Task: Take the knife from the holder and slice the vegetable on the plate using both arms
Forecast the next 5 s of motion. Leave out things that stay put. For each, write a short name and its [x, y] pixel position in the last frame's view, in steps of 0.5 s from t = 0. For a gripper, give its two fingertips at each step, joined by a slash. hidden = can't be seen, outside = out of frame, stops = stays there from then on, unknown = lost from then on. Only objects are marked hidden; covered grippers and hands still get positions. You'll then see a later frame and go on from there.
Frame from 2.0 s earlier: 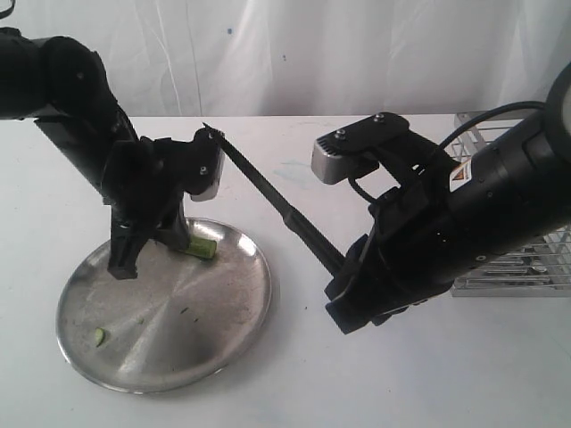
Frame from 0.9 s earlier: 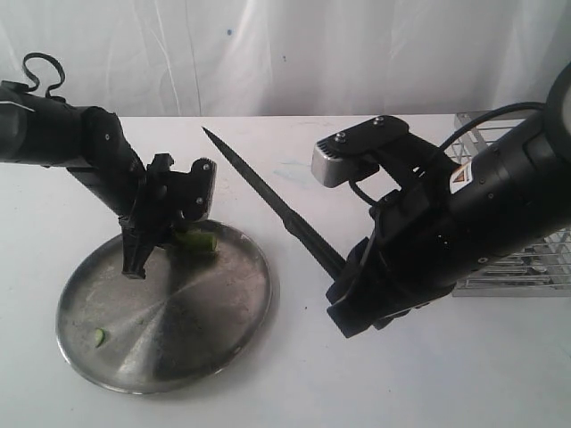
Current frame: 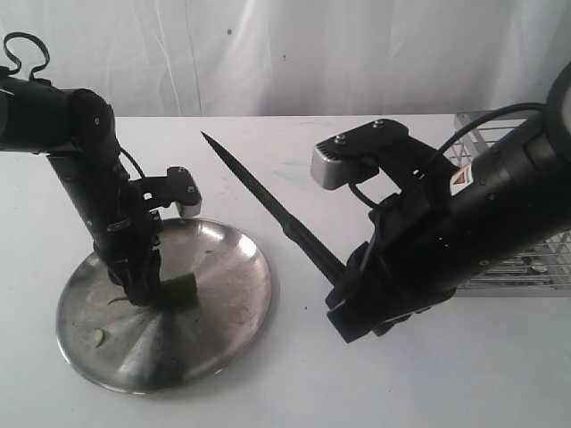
black knife: [291, 226] [302, 221] [243, 291] [234, 311] [279, 280] [302, 261] [305, 263] [308, 265] [316, 264] [319, 262] [316, 259]
green cucumber: [163, 292] [163, 297] [163, 297] [163, 297] [163, 297] [163, 297] [167, 296] [184, 294] [195, 291] [200, 289] [203, 287]
round steel plate: [164, 305] [164, 305] [164, 305] [164, 305] [164, 305] [164, 305] [168, 304] [186, 301] [197, 298] [201, 297] [205, 296]
small cucumber scrap: [99, 336] [99, 336] [99, 336] [99, 336] [99, 336] [99, 336] [103, 336] [124, 337] [137, 336] [144, 336] [148, 336]
robot's left gripper: [154, 281]/[163, 300] [135, 281]/[148, 304] [184, 187]/[186, 189] [217, 229]/[219, 230] [102, 256]/[105, 257] [59, 305]/[62, 305] [53, 311]/[56, 311] [86, 323]/[90, 323] [93, 308]/[96, 309] [144, 291]/[146, 294] [174, 293]/[187, 338]
robot's right gripper: [332, 312]/[345, 300] [338, 307]/[352, 296] [269, 375]/[287, 366] [220, 388]/[239, 382] [295, 331]/[311, 324] [325, 320]/[341, 312] [329, 325]/[345, 317] [330, 325]/[345, 317] [341, 332]/[356, 322] [348, 324]/[363, 315] [341, 317]/[356, 308]

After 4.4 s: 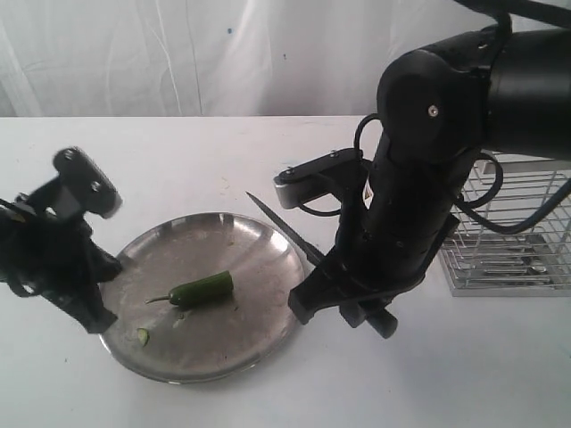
black knife: [319, 262] [317, 260] [314, 257] [313, 256] [310, 261] [289, 273] [266, 287] [251, 308] [247, 306] [246, 302] [243, 307]
green cucumber: [199, 290] [202, 288] [205, 285] [203, 281] [199, 277] stops
robot's left gripper: [123, 274]/[125, 276] [171, 294]/[183, 342] [197, 282]/[209, 319] [203, 278]/[205, 281] [192, 270]/[194, 273] [193, 217]/[195, 219] [180, 288]/[181, 291] [215, 227]/[217, 229] [214, 220]/[216, 221] [219, 232]/[221, 233] [221, 230]/[223, 231]
robot's right gripper: [348, 324]/[363, 315] [341, 317]/[356, 308] [341, 317]/[357, 308] [340, 318]/[356, 309] [335, 326]/[350, 318] [333, 330]/[349, 321] [277, 370]/[296, 362] [264, 380]/[281, 374] [257, 364]/[274, 358] [258, 364]/[275, 358] [250, 371]/[267, 366]

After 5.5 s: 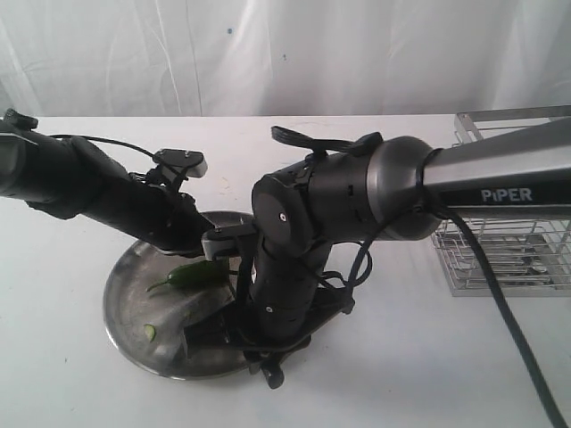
black knife: [244, 307] [253, 319] [258, 322] [265, 288] [237, 292] [231, 299] stops
robot's left gripper: [222, 256]/[224, 257] [221, 257]/[224, 257] [217, 191]/[220, 192] [110, 262]/[113, 263] [131, 243]/[134, 243] [169, 222]/[172, 222] [183, 222]/[185, 223] [193, 224]/[195, 224] [199, 226]/[202, 226] [227, 229]/[229, 229] [228, 257]/[231, 257]
robot's right gripper: [250, 371]/[267, 366] [264, 381]/[280, 374] [274, 388]/[290, 380] [289, 343]/[304, 334] [282, 321]/[299, 313] [239, 360]/[256, 355] [235, 371]/[252, 367] [234, 365]/[251, 361] stops

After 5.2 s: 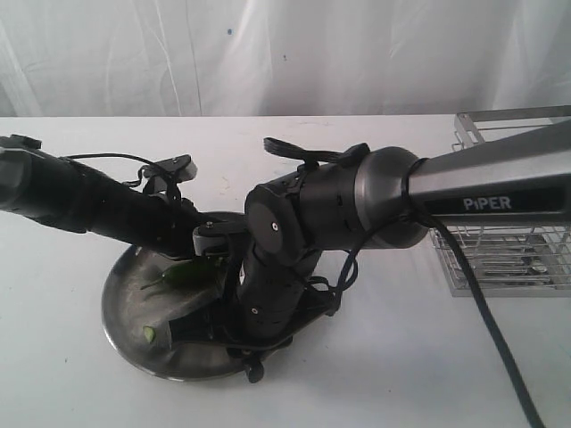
black knife: [232, 303] [232, 304] [233, 307] [236, 308] [247, 316] [257, 324] [269, 322] [271, 284] [234, 270] [224, 291] [224, 291]
green cucumber: [188, 275] [189, 275] [190, 276] [190, 277] [191, 282] [191, 288] stops
robot's left gripper: [228, 261]/[231, 261] [238, 249]/[240, 248] [221, 242]/[223, 242] [220, 261]/[222, 261] [218, 270]/[220, 270] [212, 201]/[214, 201] [142, 179]/[145, 180] [24, 268]/[28, 268] [24, 272]/[28, 271] stops
robot's right gripper: [233, 365]/[250, 361] [235, 367]/[252, 363] [239, 373]/[256, 369] [252, 369]/[269, 364] [284, 405]/[300, 396] [282, 403]/[298, 394] [294, 387]/[309, 377] [308, 345]/[322, 333] [251, 317]/[268, 308] [287, 267]/[292, 264] [468, 117]/[468, 117]

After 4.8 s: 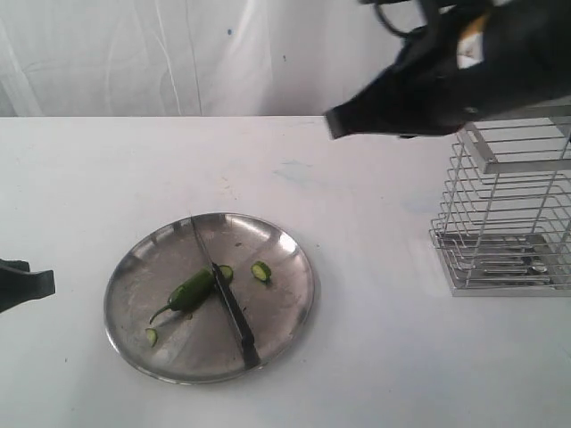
robot's left gripper: [27, 273]/[30, 272] [27, 273]/[30, 272] [25, 272]/[29, 271] [25, 271]/[29, 270] outside outside outside outside outside stops
robot's right gripper: [366, 127]/[366, 127] outside outside outside outside stops

